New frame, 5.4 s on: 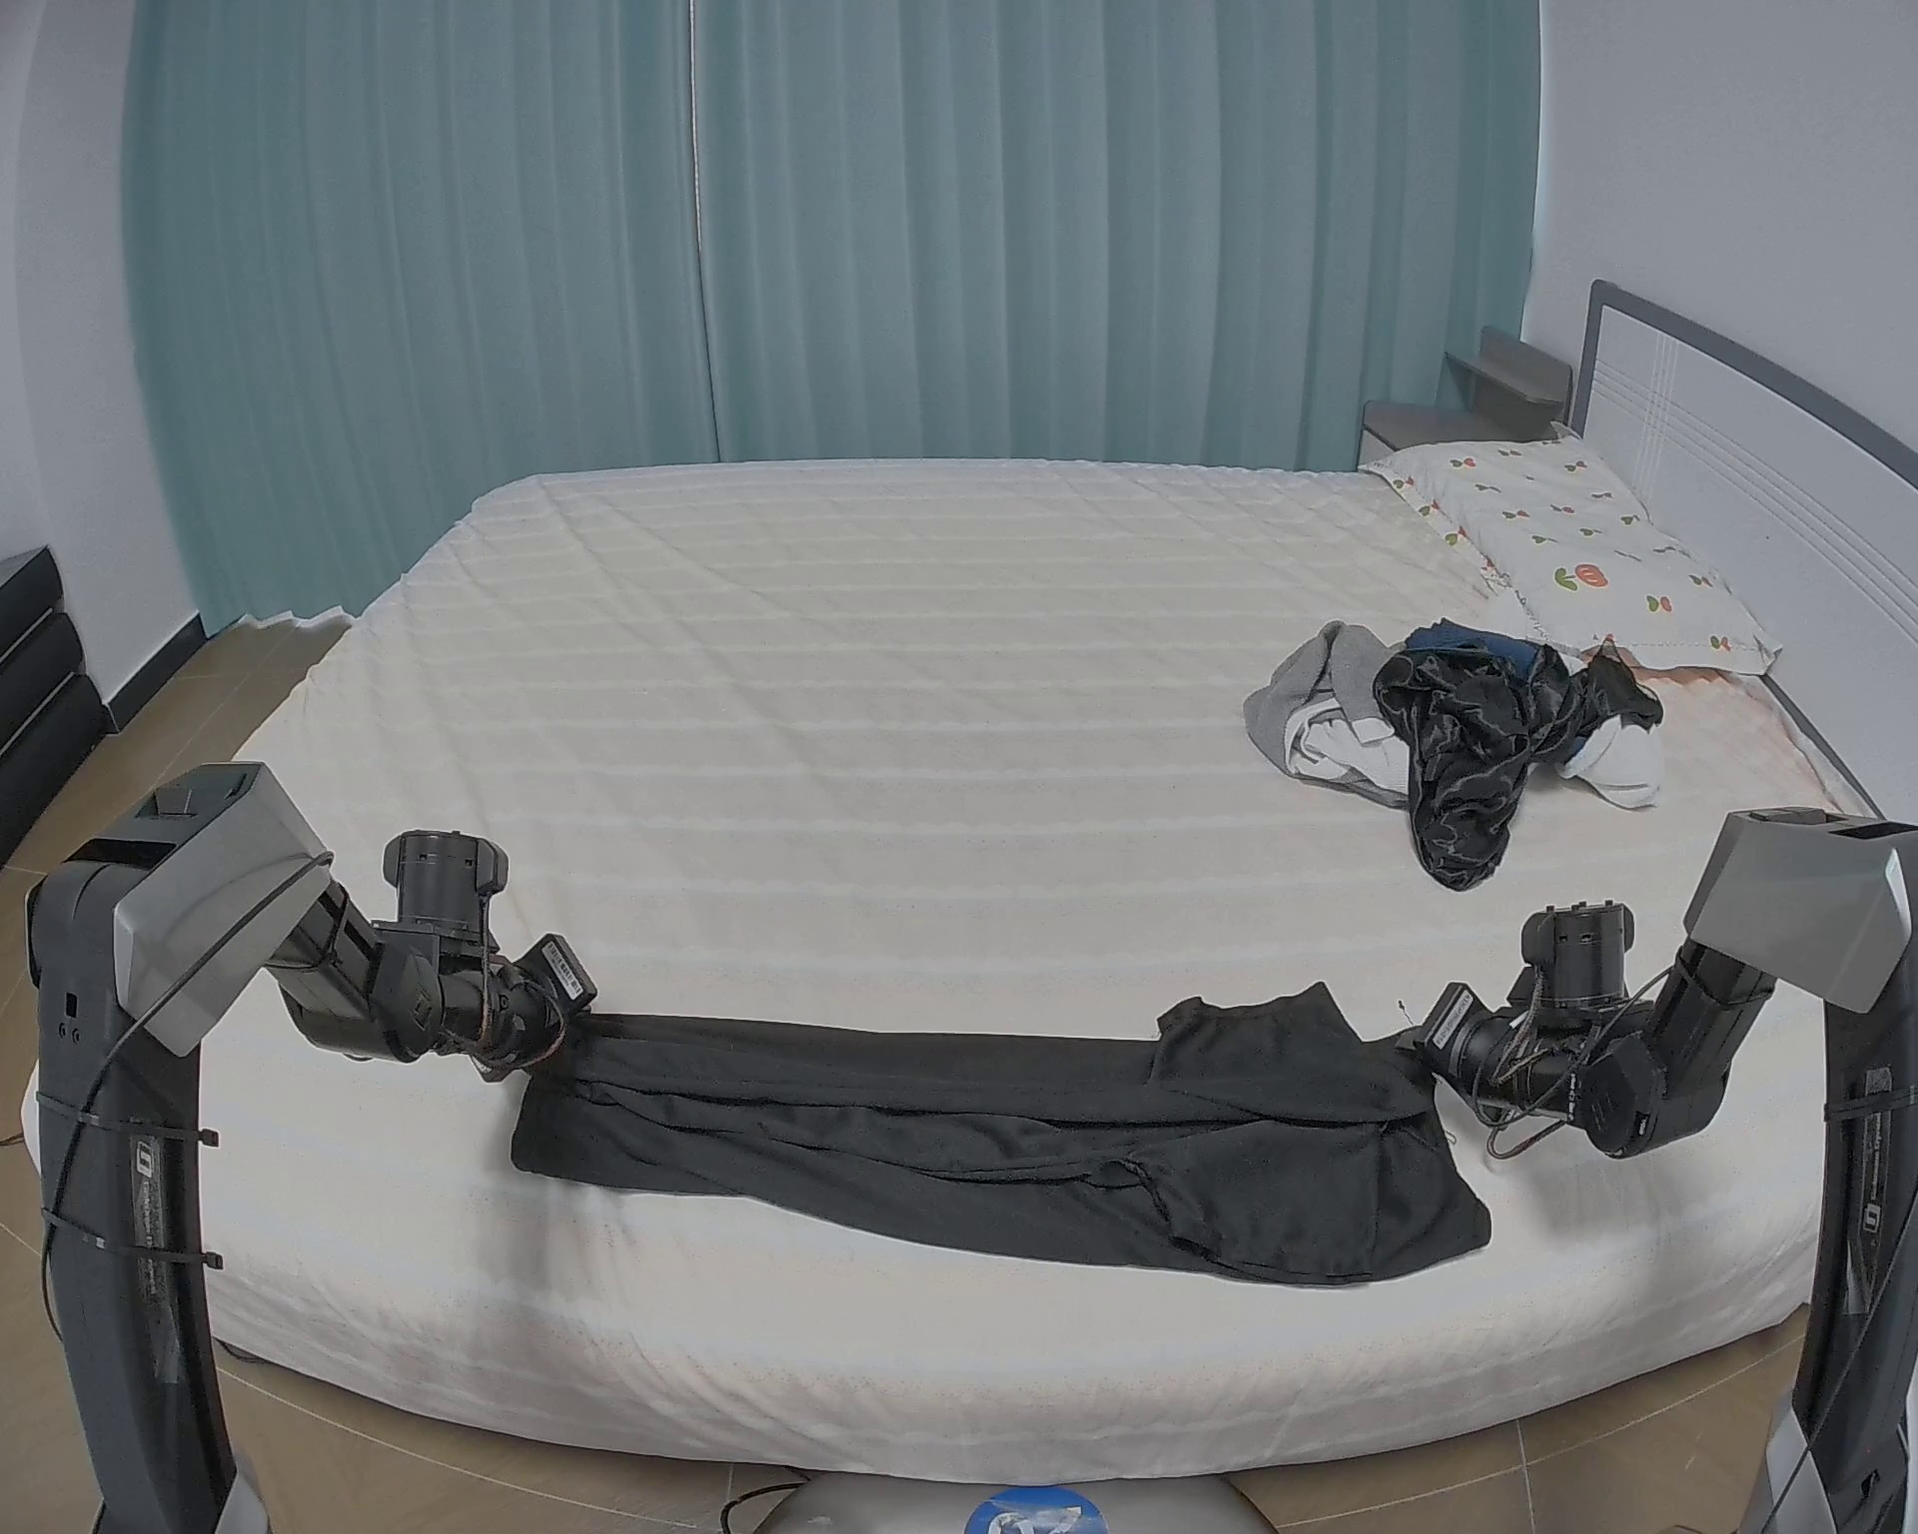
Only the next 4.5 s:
black T-shirt: (1010, 1141) (1010, 1121) (1010, 1121) (1010, 1113) (1007, 1074) (1007, 1067) (1007, 1067) (1004, 1069) (1002, 1070) (996, 1094)
robot's left gripper: (583, 1014)/(590, 1008) (581, 1031)/(588, 1025) (521, 1050)/(601, 976) (499, 1068)/(582, 990) (524, 1102)/(608, 1030) (544, 1097)/(550, 1093) (526, 1115)/(531, 1112) (516, 1119)/(522, 1116) (513, 1119)/(519, 1116) (490, 1146)/(496, 1144)
robot's right gripper: (1412, 1027)/(1416, 1032) (1427, 978)/(1430, 982) (1406, 955)/(1464, 1036) (1414, 958)/(1469, 1044) (1401, 965)/(1458, 1050) (1405, 968)/(1467, 1050) (1408, 1028)/(1488, 1096) (1372, 1076)/(1460, 1135) (1441, 1139)/(1447, 1142) (1476, 1165)/(1482, 1167)

